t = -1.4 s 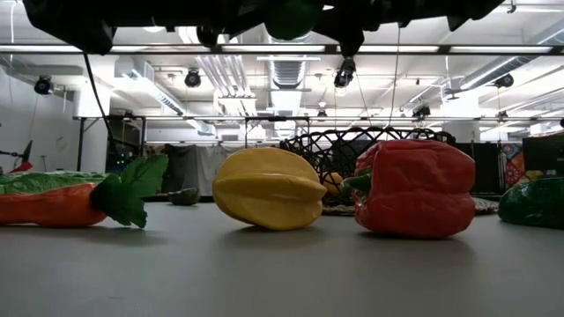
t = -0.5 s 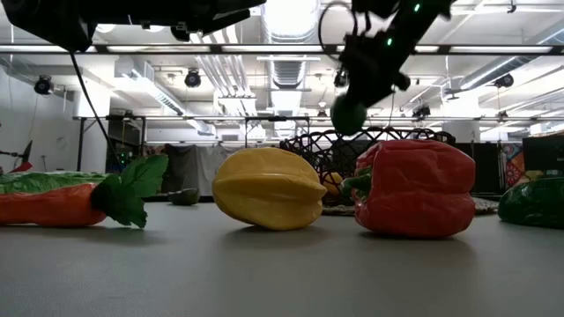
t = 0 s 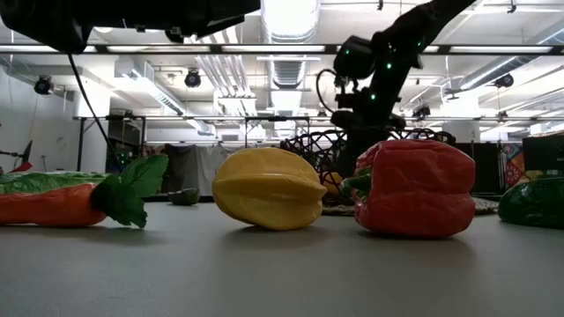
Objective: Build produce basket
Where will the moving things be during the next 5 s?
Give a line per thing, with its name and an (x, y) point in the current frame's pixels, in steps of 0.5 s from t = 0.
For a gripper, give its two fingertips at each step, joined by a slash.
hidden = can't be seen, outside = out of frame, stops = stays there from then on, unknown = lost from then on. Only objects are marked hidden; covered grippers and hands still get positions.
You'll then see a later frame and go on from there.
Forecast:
dark green cucumber: (183, 196) (183, 196) (183, 196) (183, 196) (183, 196) (183, 196) (183, 196) (183, 196) (184, 196) (186, 196) (208, 156)
robot's left gripper: (243, 17)/(257, 6) (242, 19)/(256, 9) (242, 20)/(256, 10) (239, 25)/(255, 15) (235, 44)/(255, 32) (234, 81)/(240, 86) (183, 141)/(174, 150) (189, 183)/(174, 193) (194, 187)/(181, 199) (192, 193)/(188, 196) (201, 162)/(201, 163)
robot's right gripper: (350, 157)/(361, 155) (345, 167)/(360, 164) (344, 160)/(360, 157) (344, 112)/(356, 117) (367, 58)/(367, 73) (395, 42)/(383, 64) (414, 28)/(395, 53) (415, 33)/(396, 57) (416, 33)/(396, 57) (416, 33)/(396, 57) (397, 33)/(383, 53)

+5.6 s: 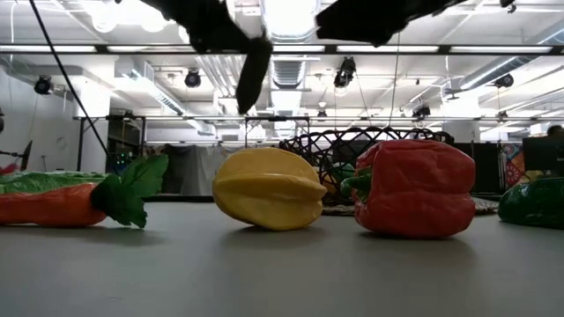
dark green cucumber: (253, 75) (283, 38) (306, 40) (306, 38) (309, 37) (334, 84) (321, 114) (316, 148) (312, 166) (308, 171) (306, 172)
robot's left gripper: (253, 49)/(254, 48) (275, 7)/(276, 5) (293, 7)/(294, 4) (293, 5)/(294, 2) (286, 5)/outside outside outside outside outside outside (243, 13)/outside
robot's right gripper: (318, 24)/(320, 35) (300, 27)/(308, 36) (301, 25)/(308, 34) (304, 30)/(305, 31) (309, 34)/(310, 35) (332, 80)/(333, 81) (318, 105)/(318, 106) (308, 145)/(309, 146) (309, 152)/(313, 156) (310, 139)/(316, 146) (333, 71)/(335, 84)

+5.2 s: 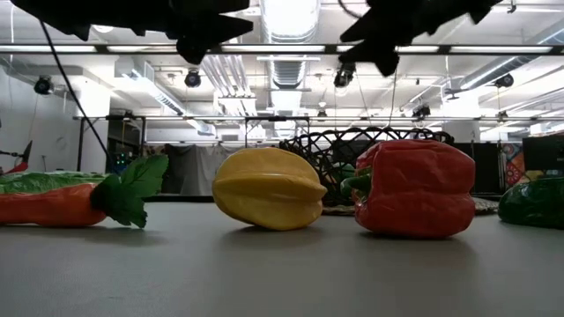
yellow starfruit: (268, 188) (268, 188) (268, 188) (269, 188) (269, 189) (288, 139) (321, 55) (315, 0) hidden hidden hidden
robot's left gripper: (251, 24)/(247, 4) (268, 59)/(262, 28) (272, 115)/(264, 98) (272, 169)/(270, 161) (273, 173)/(273, 169) (271, 160)/(270, 160) (309, 34)/(309, 34) outside outside outside outside
robot's right gripper: (343, 40)/(341, 55) (367, 19)/(362, 34) (375, 22)/(369, 37) (383, 27)/(375, 41) (387, 45)/(380, 58) (387, 46)/(380, 58) outside/(374, 14) outside outside outside outside

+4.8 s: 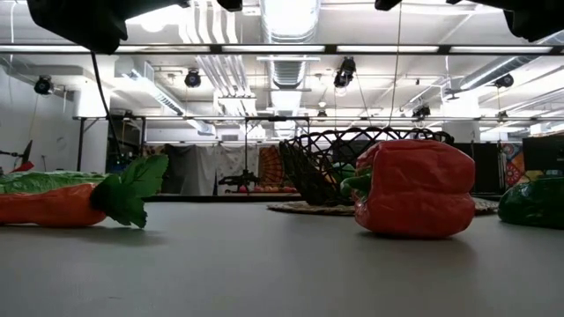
yellow starfruit: hidden (314, 0) (330, 20) (382, 112) (392, 164) hidden hidden hidden hidden hidden hidden
robot's right gripper: outside outside (338, 6)/(341, 12) (377, 100)/(379, 101) (389, 151)/(389, 150) (385, 163)/(384, 159) (386, 164)/(384, 158) (374, 111)/(376, 112) (374, 4)/(362, 26) outside/(371, 29) (450, 131)/(419, 142)

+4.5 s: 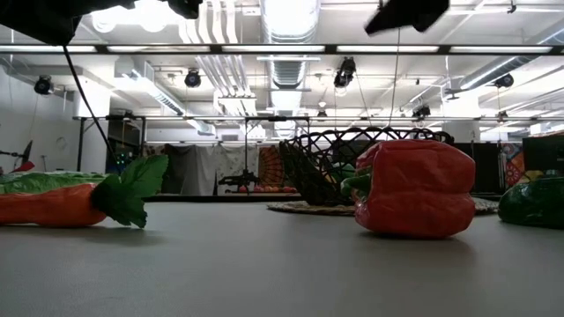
red bell pepper: (413, 188) (412, 188) (410, 188) (365, 123) (338, 33) (337, 37) (337, 47) (337, 50) (336, 48) (341, 42) (346, 50)
robot's left gripper: outside outside outside outside outside outside (320, 16)/outside (323, 22)/(331, 4) (325, 17)/(326, 15) (328, 9)/(329, 9) (336, 6)/(336, 6)
robot's right gripper: outside/(371, 29) (450, 131)/(419, 142) (450, 176)/(427, 174) (422, 149)/(409, 148) (357, 46)/(357, 59) (355, 52)/(356, 63) (356, 58)/(356, 69) (355, 60)/(356, 71) (354, 58)/(356, 69) (354, 46)/(358, 66) outside/(377, 28)

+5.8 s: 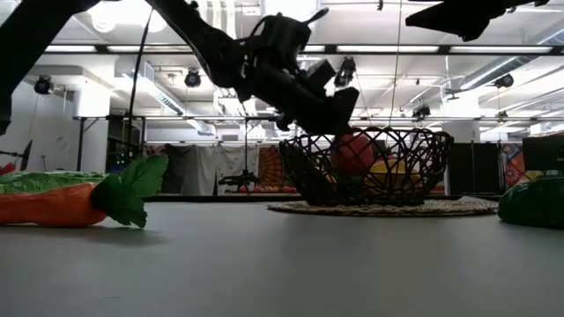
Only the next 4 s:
red bell pepper: (353, 153) (352, 173) stops
robot's left gripper: (347, 132)/(348, 132) (343, 150)/(345, 150) (341, 150)/(348, 150) (342, 145)/(353, 145) (336, 107)/(348, 105) (329, 13)/(335, 7) outside outside outside
robot's right gripper: outside/(408, 20) outside/(408, 20) outside/(408, 20) outside/(408, 20) (410, 0)/(409, 25) outside/(419, 16) (532, 114)/(536, 133) outside outside

